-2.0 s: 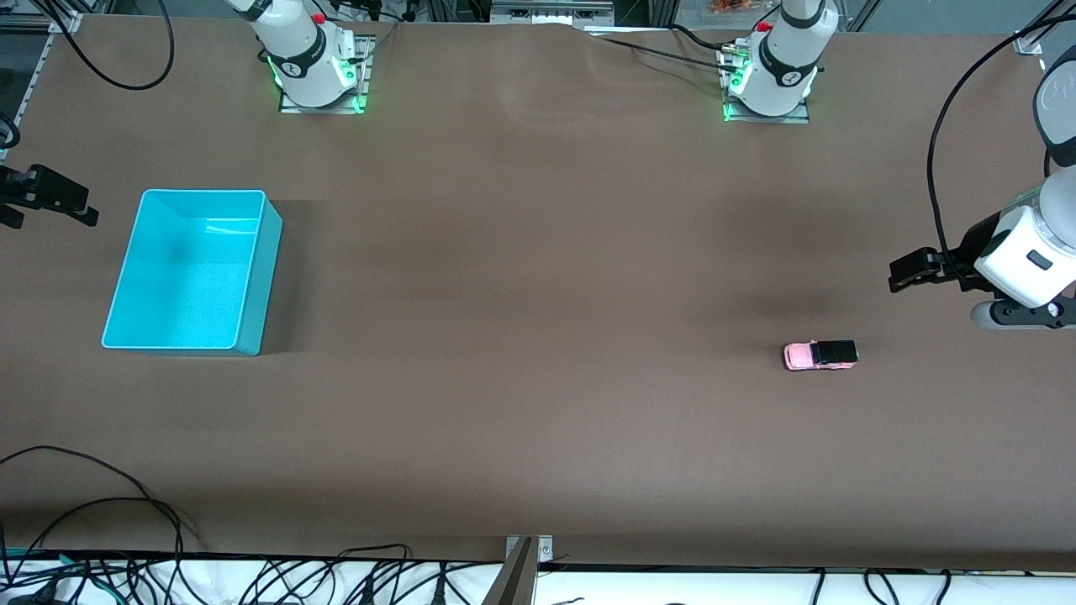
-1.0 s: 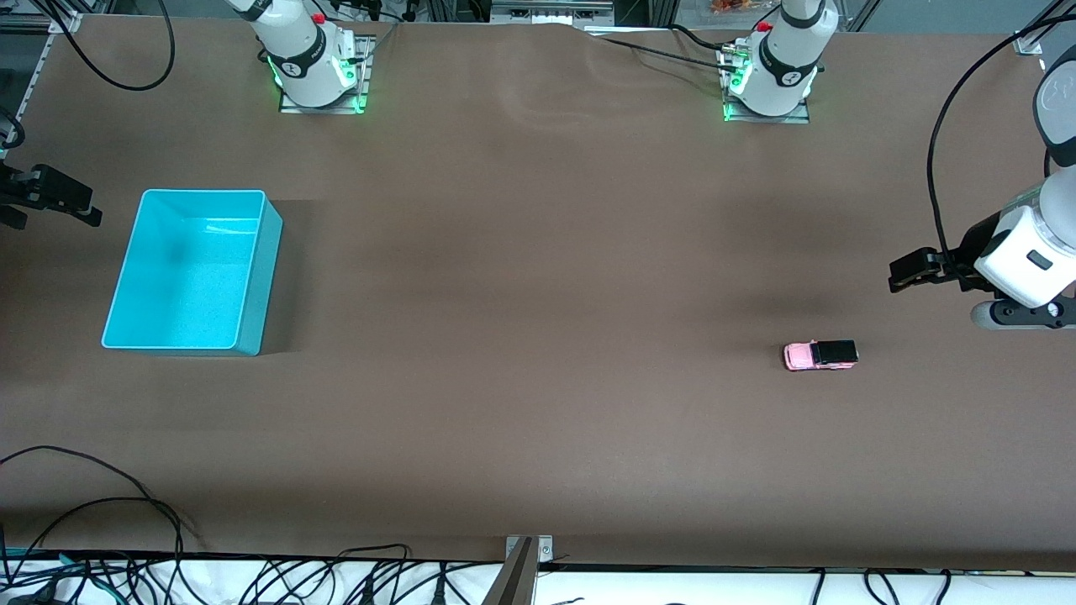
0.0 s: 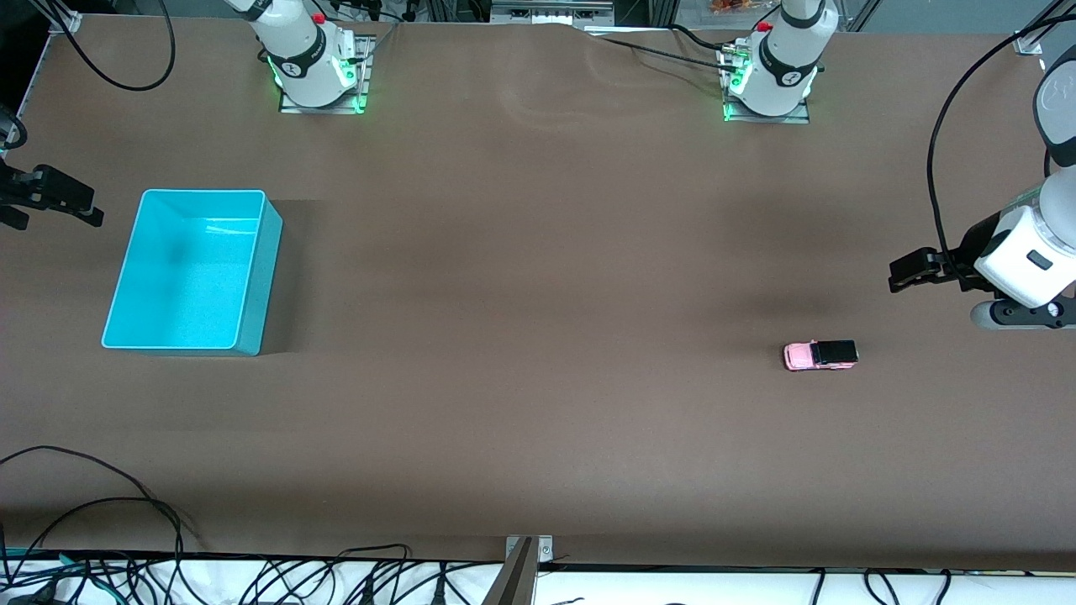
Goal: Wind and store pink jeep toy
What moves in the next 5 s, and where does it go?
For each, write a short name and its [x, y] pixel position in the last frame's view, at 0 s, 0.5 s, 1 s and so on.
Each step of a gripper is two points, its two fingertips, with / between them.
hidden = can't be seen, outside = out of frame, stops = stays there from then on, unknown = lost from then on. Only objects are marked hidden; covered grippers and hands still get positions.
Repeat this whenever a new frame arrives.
robot's left gripper: [895, 285]/[959, 284] [895, 285]/[959, 284] [895, 285]/[959, 284] [895, 285]/[959, 284] [895, 285]/[959, 284] [895, 285]/[959, 284] [894, 285]/[959, 284] [894, 285]/[959, 284] [894, 285]/[959, 284] [895, 285]/[959, 284] [894, 308]/[948, 287]

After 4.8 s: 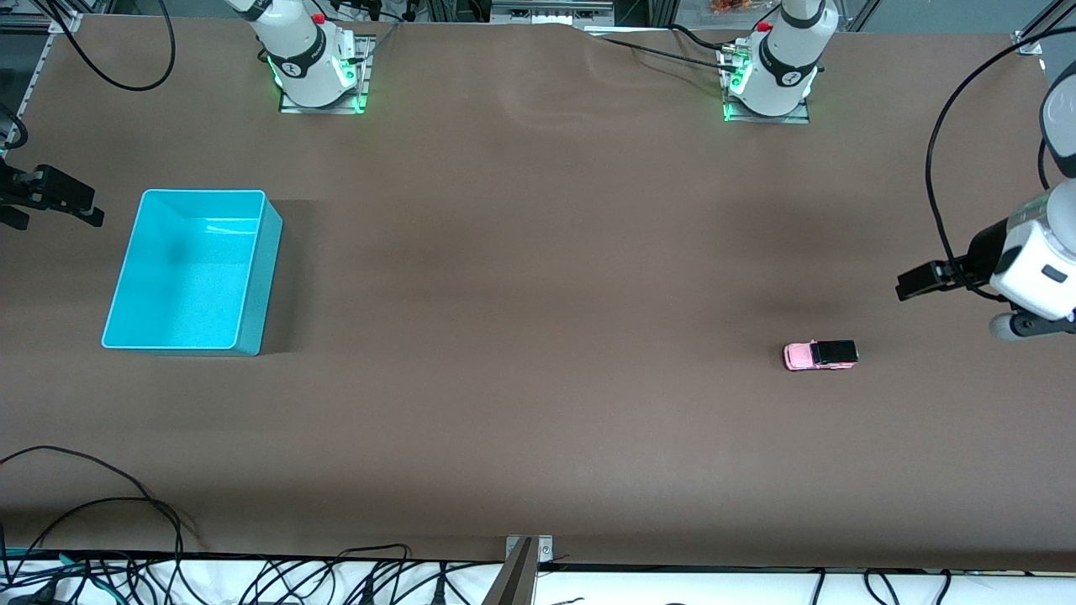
pink toy jeep: [820, 355] [820, 355] [820, 355] [820, 355] [820, 355] [803, 357] [767, 353] [750, 346] [795, 352] [835, 356] [847, 356]
robot's left gripper: [902, 294]/[962, 283] [883, 349]/[919, 309] [862, 385]/[862, 336] [842, 382]/[833, 337] [831, 374]/[823, 335] [818, 367]/[814, 344] [769, 364]/[768, 341] [754, 358]/[754, 335] [799, 364]/[797, 341] [847, 368]/[846, 344] [856, 369]/[854, 343]

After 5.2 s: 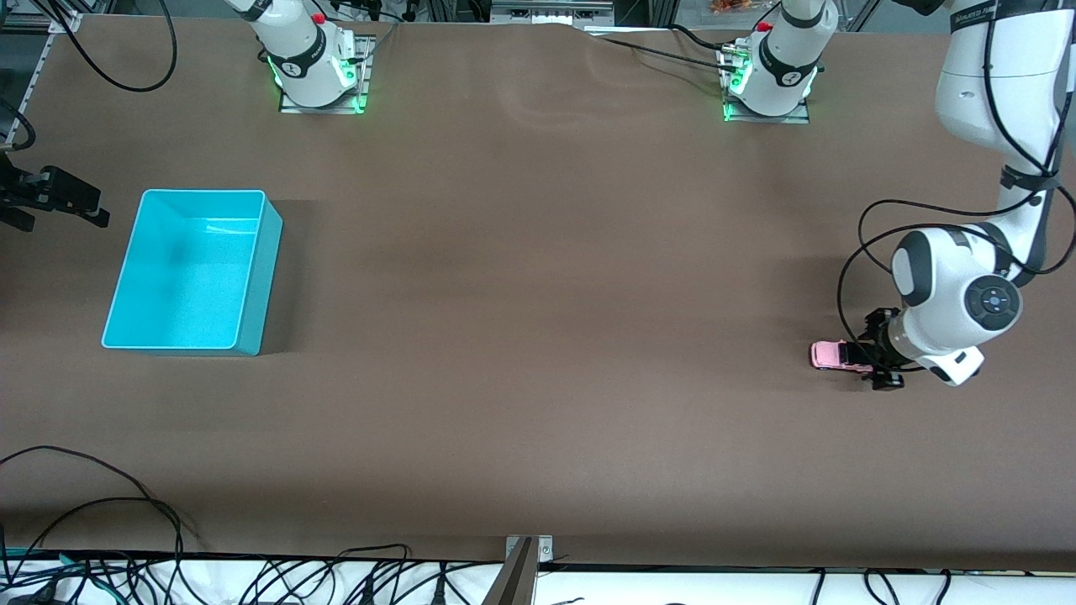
pink toy jeep: [846, 356] [802, 352] [730, 346] [625, 336] [501, 323] [382, 309] [298, 299] stops
robot's left gripper: [866, 378]/[862, 342] [905, 371]/[907, 323] [954, 352]/[987, 312] [946, 344]/[1004, 325] [925, 300]/[990, 304] [895, 286]/[959, 291] [897, 286]/[962, 290] [908, 287]/[972, 289] stops
robot's right gripper: [34, 224]/[103, 221] [34, 224]/[103, 221] [34, 224]/[103, 221] [34, 224]/[103, 221] [34, 225]/[103, 221] [34, 225]/[103, 221] [46, 229]/[114, 224] [49, 229]/[116, 224] [69, 234]/[134, 229] [93, 237]/[158, 231] [126, 232]/[187, 226]

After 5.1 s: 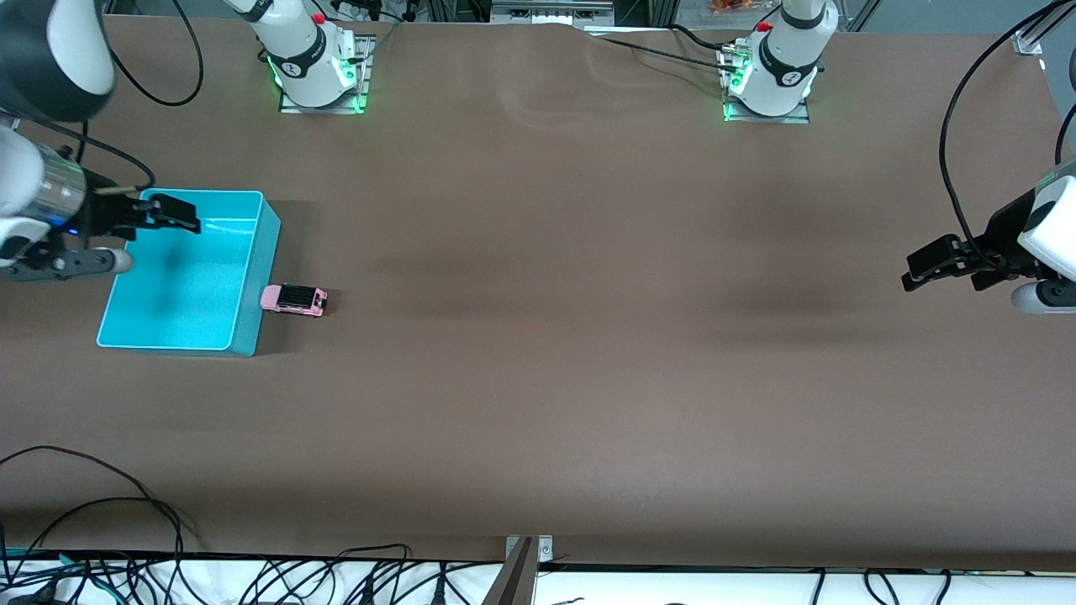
pink toy jeep: [294, 299] [294, 299] [294, 299] [294, 299] [294, 299] [294, 299] [294, 300] [294, 301] [304, 312] [293, 307] [264, 294]
robot's right gripper: [138, 235]/[197, 228] [181, 254]/[235, 249] [215, 273]/[264, 270] [247, 278]/[291, 287] [266, 280]/[297, 306] [286, 273]/[300, 311] [287, 278]/[290, 319] [292, 286]/[295, 323] [305, 301]/[307, 322] [301, 304]/[307, 325] [249, 281]/[269, 293]

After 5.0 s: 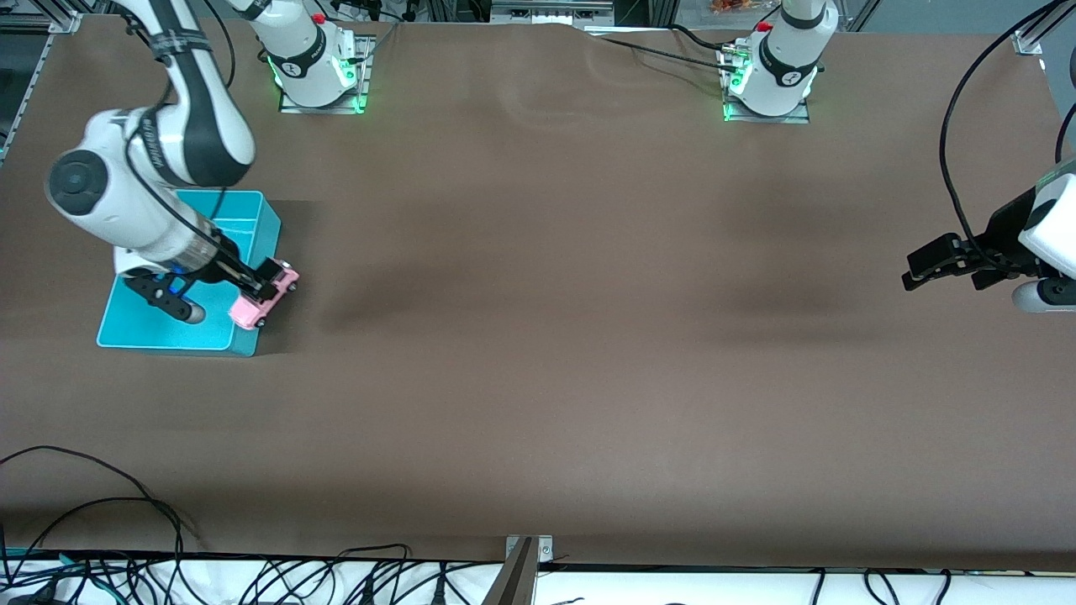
pink toy jeep: [264, 294] [200, 274] [177, 261] [181, 268] [189, 266] stops
robot's right gripper: [249, 281]/[269, 293] [184, 261]/[207, 269] [161, 251]/[184, 259] [167, 258]/[189, 266] [175, 254]/[197, 263] [158, 242]/[198, 259] [154, 241]/[199, 256] [160, 251]/[208, 265] [140, 231]/[193, 242] [127, 223]/[183, 233] [109, 216]/[166, 227]

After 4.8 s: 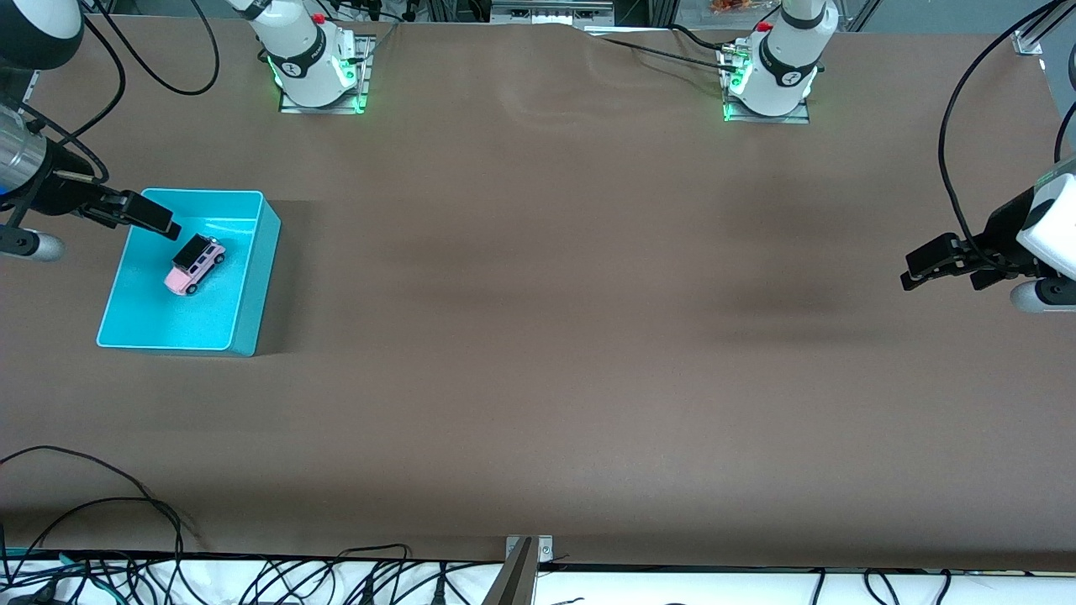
robot's right gripper: [117, 221]/[173, 232] [101, 215]/[159, 226] [94, 209]/[154, 219] [78, 218]/[140, 223] [68, 225]/[134, 229] stops

